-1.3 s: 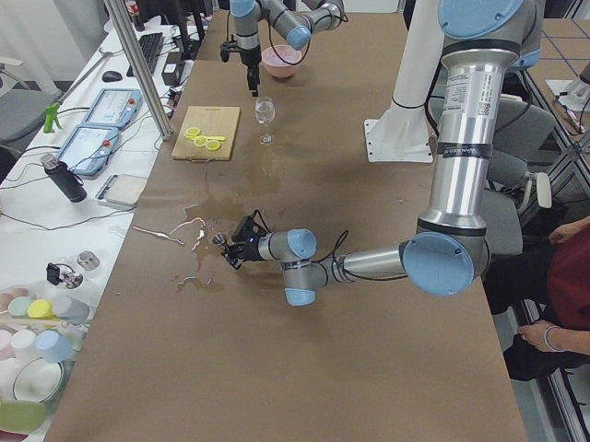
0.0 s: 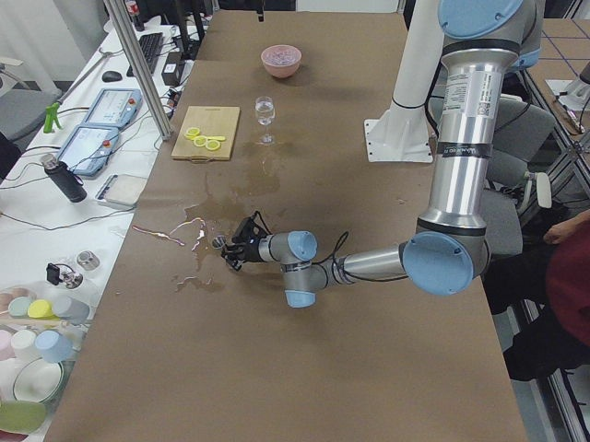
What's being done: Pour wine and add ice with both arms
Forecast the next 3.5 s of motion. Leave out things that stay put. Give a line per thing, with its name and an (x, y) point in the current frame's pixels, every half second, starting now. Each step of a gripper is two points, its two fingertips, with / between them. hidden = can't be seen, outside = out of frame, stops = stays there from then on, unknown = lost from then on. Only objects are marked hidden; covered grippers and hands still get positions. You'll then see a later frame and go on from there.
robot's left gripper: (222, 256)/(226, 249) (222, 256)/(227, 248) (221, 258)/(229, 245) (219, 260)/(233, 239) (210, 262)/(223, 237) (192, 250)/(205, 223) (184, 243)/(199, 216) (189, 257)/(205, 228)
robot's right gripper: (262, 25)/(263, 15) (275, 14)/(276, 5) (292, 10)/(293, 1) (302, 9)/(305, 2) stops

